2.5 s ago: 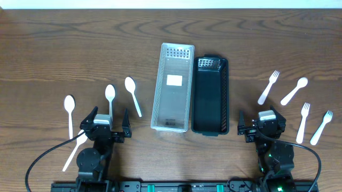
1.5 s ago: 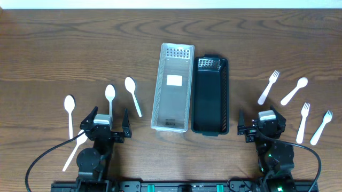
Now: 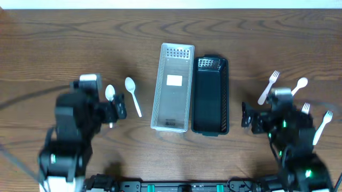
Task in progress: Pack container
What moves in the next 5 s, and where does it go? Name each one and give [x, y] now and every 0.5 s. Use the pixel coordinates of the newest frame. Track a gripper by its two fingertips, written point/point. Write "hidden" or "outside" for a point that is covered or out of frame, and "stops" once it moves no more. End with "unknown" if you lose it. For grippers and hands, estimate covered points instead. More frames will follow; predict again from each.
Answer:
robot's left gripper: [92, 93]/[122, 92] [110, 89]/[124, 88] [138, 100]/[139, 100] [153, 114]/[153, 114] [155, 118]/[156, 118] [154, 117]/[155, 117] [133, 93]/[156, 100] [120, 88]/[150, 92] stops
robot's right gripper: [243, 101]/[273, 99] [239, 99]/[254, 98] [240, 105]/[246, 104] [236, 102]/[244, 102] [230, 99]/[237, 99] [225, 97]/[232, 97] [242, 85]/[263, 87] [268, 73]/[287, 82] [259, 83]/[277, 91] [261, 86]/[273, 92] [265, 87]/[269, 90]

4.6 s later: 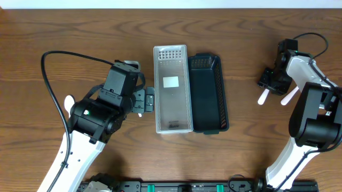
white plastic fork: [269, 87] [268, 87] [260, 78] [240, 69] [213, 88] [209, 95] stops
robot's right gripper: [262, 87]/[272, 92] [266, 87]/[269, 89] [267, 88]/[267, 88] [238, 69]/[239, 69] [204, 91]/[211, 90] [236, 53]/[252, 56] [305, 66]/[319, 79] [299, 71]/[313, 84] [300, 73]/[314, 86] [298, 77]/[312, 89] [301, 80]/[311, 88]

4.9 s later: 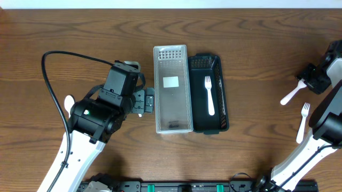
white wide-handled spoon: [294, 91] [290, 93] [285, 94] [243, 82] [210, 101] [203, 107] stops
white plastic fork: [303, 123] [303, 123] [303, 123] [303, 123] [303, 123] [303, 123] [303, 123] [303, 123] [303, 123] [300, 122] [297, 119]
robot's right gripper: [301, 79]/[311, 88] [303, 82]/[309, 87] [292, 81]/[298, 85] [251, 55]/[259, 57] [203, 85]/[211, 85] [220, 69]/[238, 70] [308, 82]/[334, 98] [295, 105]/[318, 120] [287, 110]/[309, 123] [294, 113]/[303, 118] [296, 114]/[300, 117]

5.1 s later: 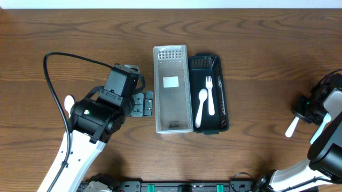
white plastic fork: [297, 119] [289, 108] [253, 85] [217, 85] [207, 97] [205, 98] stops
robot's right gripper: [297, 114]/[300, 116] [292, 113]/[294, 115] [251, 64]/[253, 64] [208, 81]/[210, 81] [205, 88]/[212, 88] [283, 56]/[309, 73] [334, 99]/outside [322, 107]/[340, 129] [317, 107]/[336, 124] [317, 106]/[336, 122] [318, 111]/[330, 120]

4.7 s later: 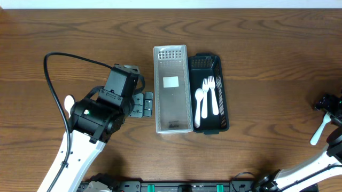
pale mint plastic fork: [321, 127] [321, 127] [318, 126] [314, 123] [290, 90] [231, 82] [215, 95] [212, 105] [211, 108] stops
robot's left gripper: [117, 95]/[148, 99] [117, 95]/[148, 99] [117, 95]/[148, 99] [117, 95]/[148, 99] [117, 95]/[148, 99] [117, 97]/[147, 100] [117, 97]/[147, 100] [117, 98]/[147, 101] [105, 97]/[135, 96] [114, 84]/[140, 80] [123, 93]/[146, 88]
robot's right gripper: [316, 108]/[334, 122] [319, 113]/[329, 120] [320, 114]/[327, 119] [320, 114]/[325, 117] [295, 77]/[301, 79] [220, 65]/[226, 65] [203, 85]/[209, 85] [202, 89]/[211, 89] [231, 50]/[266, 48] [277, 72]/[310, 81] [262, 91]/[291, 99]

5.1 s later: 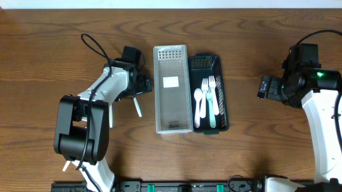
white thin-handled spoon: [133, 95] [133, 95] [134, 95] [134, 95] [133, 95] [132, 97] [172, 94] [176, 105] stops
robot's left gripper: [122, 95]/[145, 89] [124, 99]/[146, 92] [131, 98]/[140, 95] [133, 97]/[137, 96] [133, 96]/[134, 96] [131, 97]/[132, 96] [171, 90]/[171, 90] [169, 99]/[178, 100] [120, 79]/[147, 79] [79, 93]/[103, 84] [96, 102]/[118, 98]

